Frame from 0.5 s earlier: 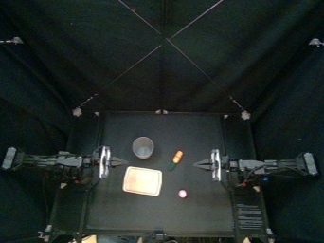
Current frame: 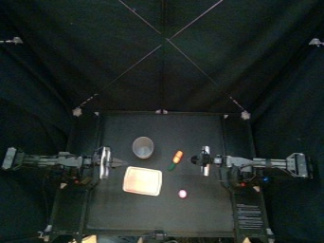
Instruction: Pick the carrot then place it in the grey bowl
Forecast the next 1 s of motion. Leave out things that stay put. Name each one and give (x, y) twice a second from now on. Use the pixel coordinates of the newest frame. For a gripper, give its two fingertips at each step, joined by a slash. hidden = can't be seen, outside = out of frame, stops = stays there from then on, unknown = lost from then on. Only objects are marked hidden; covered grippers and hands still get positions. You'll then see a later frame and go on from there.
right gripper: (189, 159)/(189, 161) (181, 152)/(181, 164) (176, 149)/(176, 164)

